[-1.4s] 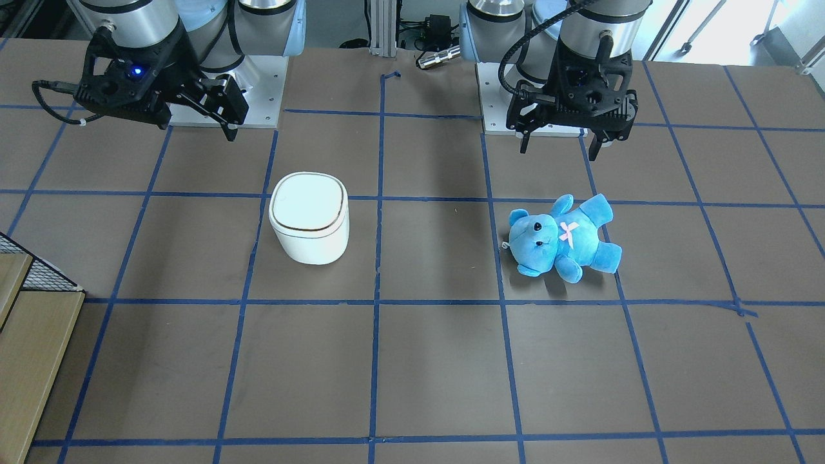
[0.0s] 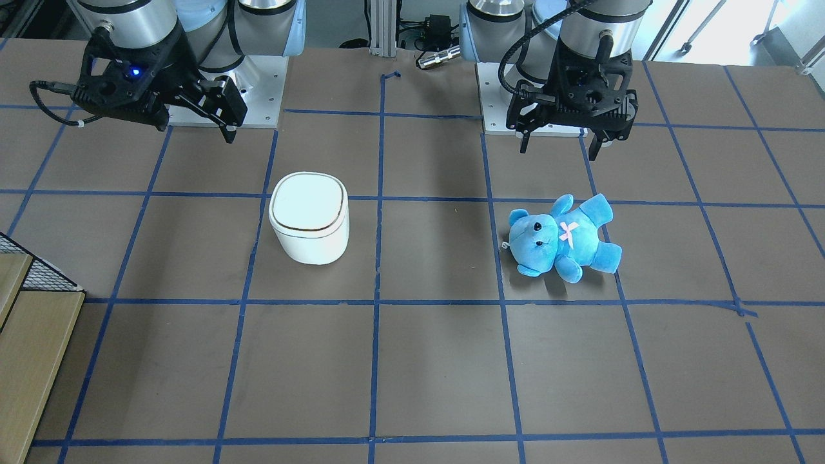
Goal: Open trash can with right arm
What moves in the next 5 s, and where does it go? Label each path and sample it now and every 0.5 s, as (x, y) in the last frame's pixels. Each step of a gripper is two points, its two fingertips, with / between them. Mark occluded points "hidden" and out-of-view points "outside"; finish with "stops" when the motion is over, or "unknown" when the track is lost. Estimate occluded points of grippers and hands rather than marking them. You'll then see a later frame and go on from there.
robot's right gripper: (229, 138)/(167, 126) (229, 139)/(167, 126) (228, 138)/(167, 126) (229, 138)/(167, 126) (230, 140)/(168, 127) (236, 143)/(175, 131) (250, 160)/(195, 150) (266, 171)/(235, 167) (263, 179)/(263, 179) (274, 188)/(273, 188) (278, 192)/(278, 192)

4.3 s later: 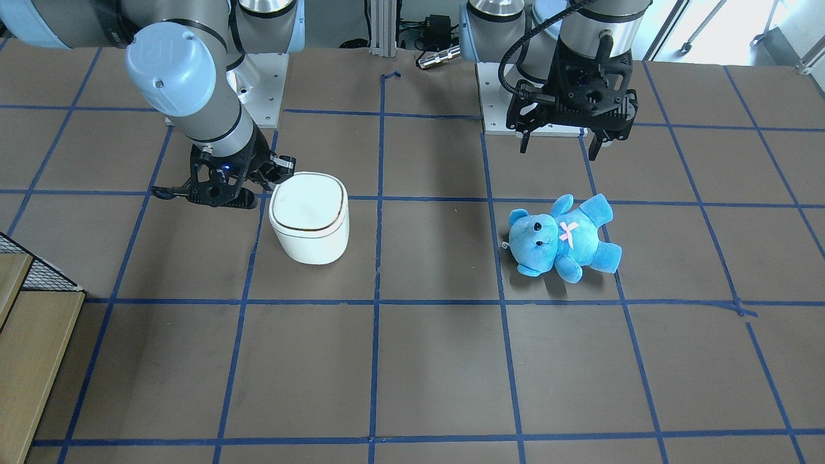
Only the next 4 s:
robot's right gripper: (268, 184)/(268, 184) (277, 191)/(277, 191) (280, 193)/(279, 193) (280, 195)/(280, 195) (281, 196)/(281, 196) (278, 196)/(278, 196) (264, 194)/(247, 193) (253, 178)/(194, 173) (239, 161)/(176, 155)

